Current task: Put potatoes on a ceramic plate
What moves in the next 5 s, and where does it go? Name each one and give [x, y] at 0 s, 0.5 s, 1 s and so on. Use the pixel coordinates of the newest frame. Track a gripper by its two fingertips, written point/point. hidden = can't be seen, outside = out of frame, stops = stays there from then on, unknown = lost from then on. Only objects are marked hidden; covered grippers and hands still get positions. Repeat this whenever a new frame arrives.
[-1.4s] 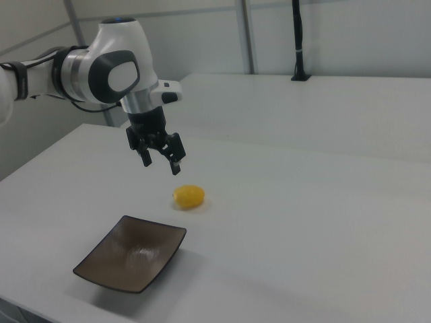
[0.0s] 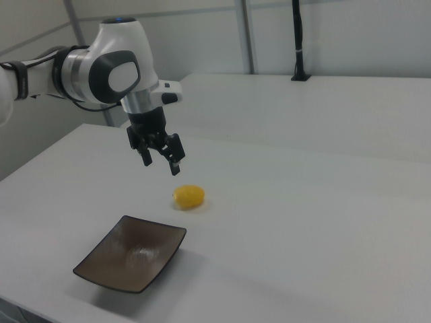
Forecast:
yellow potato: [189, 196] [189, 196] [189, 196] [189, 196] [188, 199] [187, 202] [188, 197] [190, 189] [183, 179] [160, 181] [143, 207]
gripper: [176, 173]/[150, 165] [180, 167]/[164, 152] [187, 163]/[180, 143] [192, 175]/[191, 154] [189, 198]/[189, 178] [191, 209]/[191, 190] [194, 208]/[194, 195] [197, 200]/[196, 187] [196, 187]/[195, 174] [172, 185]/[164, 176] [151, 205]/[139, 197]

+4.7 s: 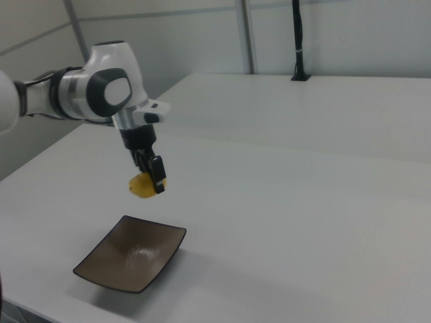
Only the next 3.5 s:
yellow potato: [147, 184] [139, 226] [135, 251] stops
gripper: [161, 192]/[151, 184] [145, 220]/[132, 213] [143, 224]/[128, 215] [144, 221]/[127, 211] [152, 194]/[129, 188] [167, 156]/[141, 150] [172, 153]/[147, 146] [175, 151]/[149, 144]

